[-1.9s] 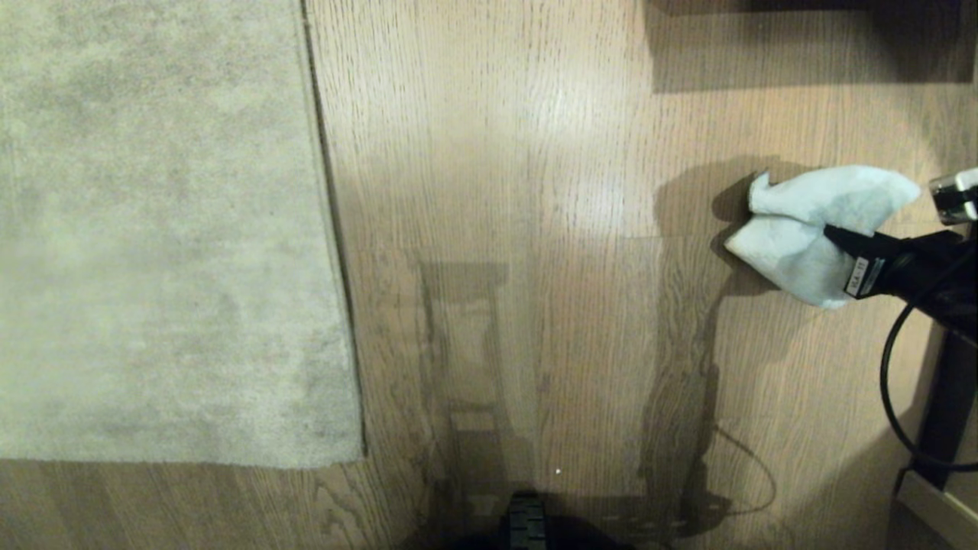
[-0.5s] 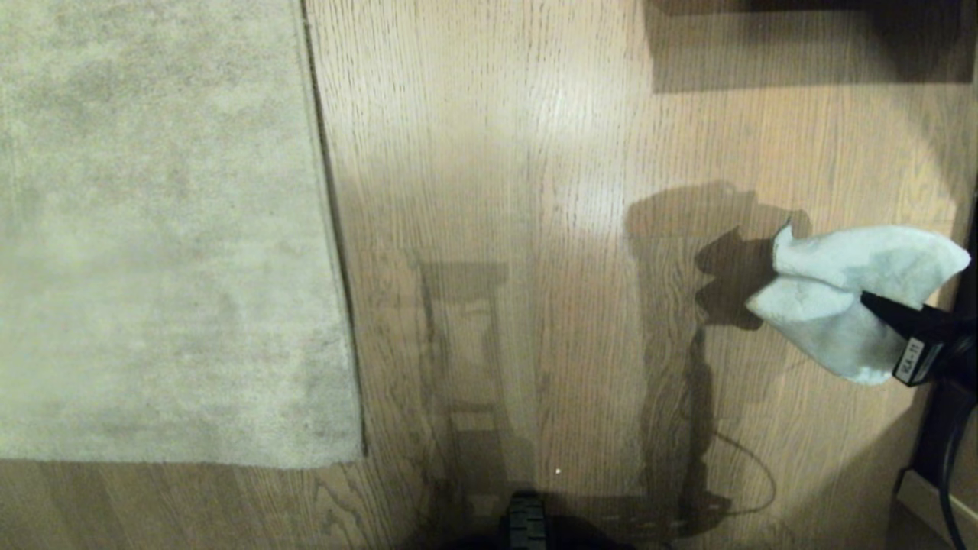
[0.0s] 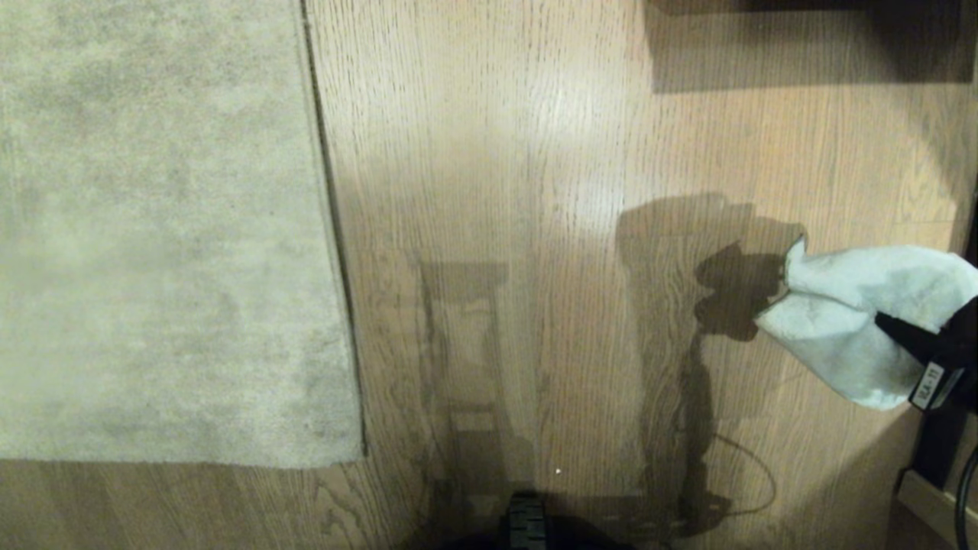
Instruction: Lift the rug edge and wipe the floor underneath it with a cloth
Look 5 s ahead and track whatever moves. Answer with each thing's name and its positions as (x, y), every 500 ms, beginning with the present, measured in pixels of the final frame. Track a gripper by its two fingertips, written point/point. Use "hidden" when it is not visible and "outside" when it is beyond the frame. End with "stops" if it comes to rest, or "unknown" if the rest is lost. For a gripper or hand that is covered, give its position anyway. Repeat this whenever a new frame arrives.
light blue cloth: (871, 319) (881, 346) (897, 380) (912, 434) (927, 483) (943, 513) (948, 524) (941, 527) (935, 527) stops
robot's right gripper: (892, 314)/(895, 314) (908, 340)/(911, 340) (930, 376)/(933, 375) (966, 436)/(969, 435) outside outside outside outside outside outside outside

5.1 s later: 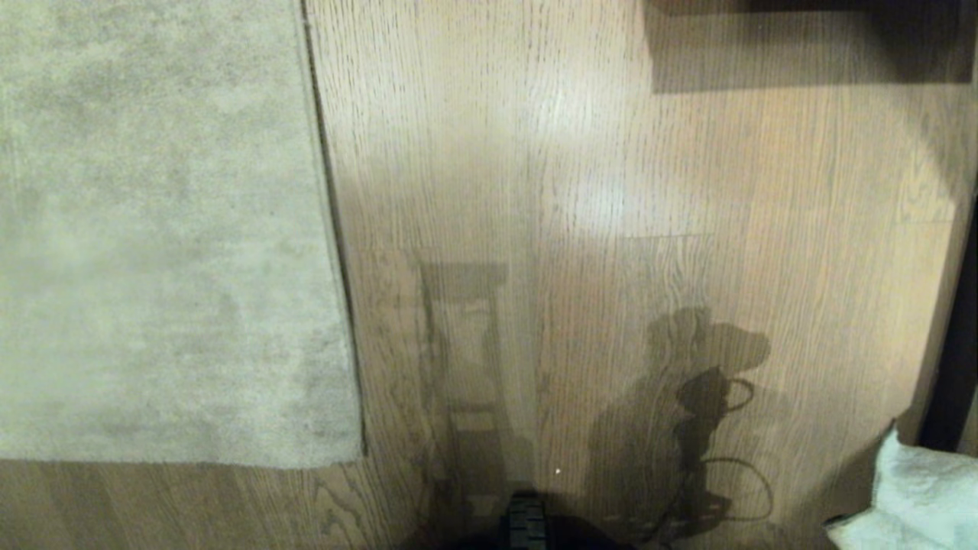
robot's left gripper: outside outside outside outside outside outside outside (100, 545)/(102, 546) (180, 497)/(183, 498) (215, 520)/(217, 520) (255, 494)/(256, 494)

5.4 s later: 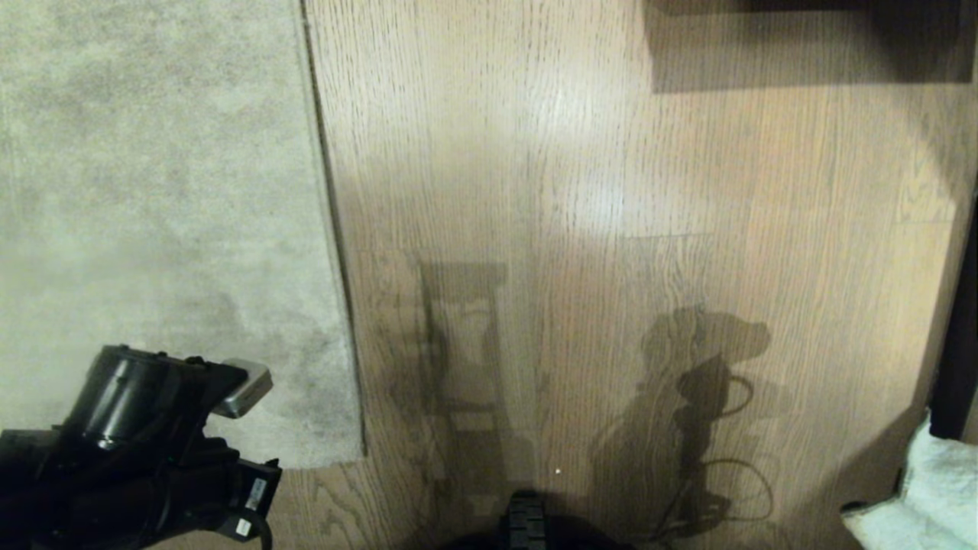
robot's left gripper: (283, 498)/(285, 499) (291, 484)/(293, 485) (300, 460)/(318, 467) (268, 442)/(322, 463) (246, 434)/(314, 463) (248, 439)/(319, 473) (244, 428)/(321, 461) (266, 401)/(342, 430) (295, 390)/(364, 420) (305, 395)/(369, 425) (301, 365)/(358, 398)

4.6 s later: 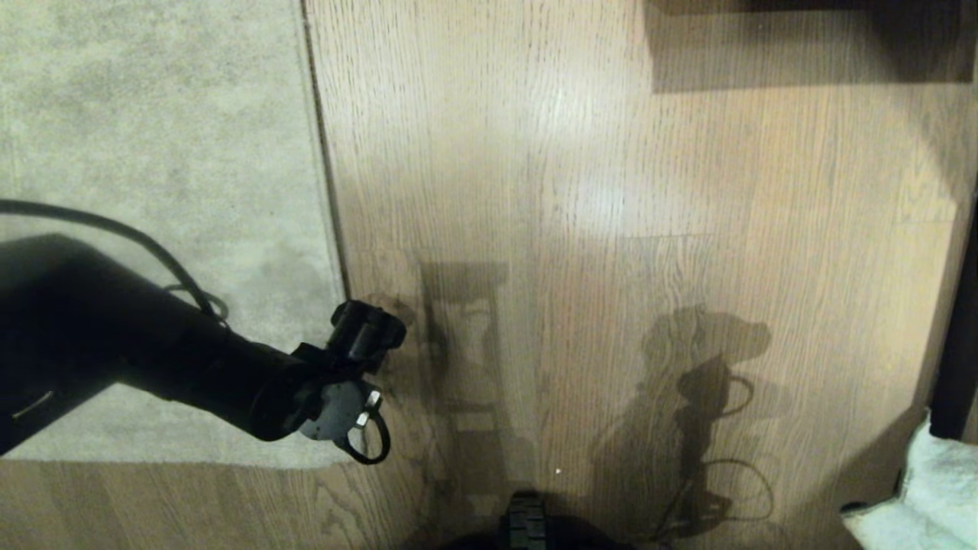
gray rug: (167, 235) (167, 235) (167, 235) (167, 235) (162, 234) (155, 233) stops
robot's left gripper: (305, 393)/(368, 422) (301, 360)/(357, 394) (312, 340)/(365, 377) (309, 332)/(362, 368) (267, 322)/(322, 364) (228, 333)/(289, 376) (190, 371)/(256, 417) (183, 385)/(251, 432) (183, 388)/(253, 433) (207, 390)/(275, 434) (191, 424)/(269, 458)

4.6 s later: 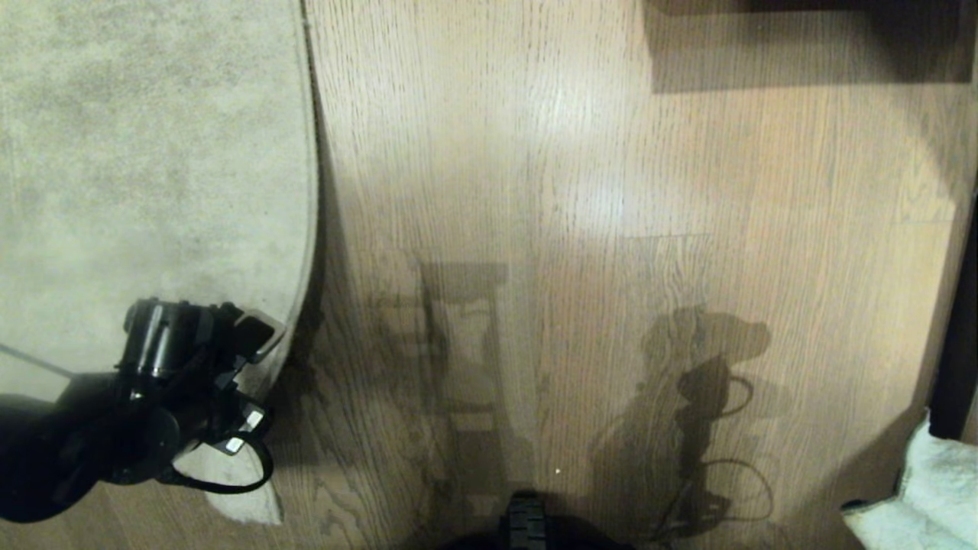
robot's left gripper: (205, 393)/(275, 434) (186, 431)/(265, 464) (157, 468)/(241, 500) (147, 478)/(232, 511) (138, 497)/(224, 531) (154, 479)/(231, 522) (187, 441)/(254, 485) (205, 448)/(247, 475) (217, 458)/(223, 461) (207, 453)/(214, 456) (189, 455)/(196, 458)

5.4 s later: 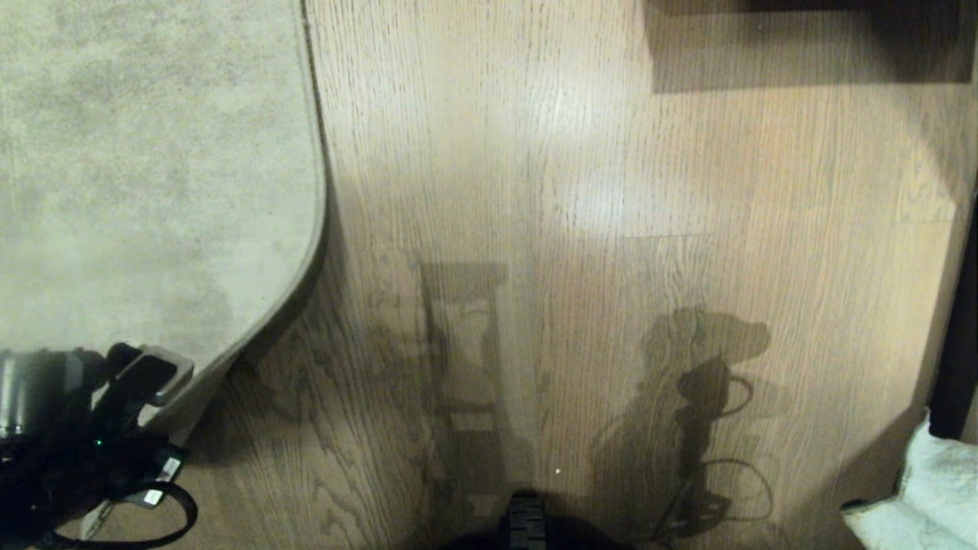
robot's left gripper: (177, 452)/(184, 455) (161, 452)/(168, 455) (155, 457)/(163, 459) (136, 462)/(144, 464) (122, 458)/(130, 460) (103, 421)/(112, 423) (100, 432)/(108, 434) (98, 435)/(107, 437) (97, 438)/(105, 440) stops

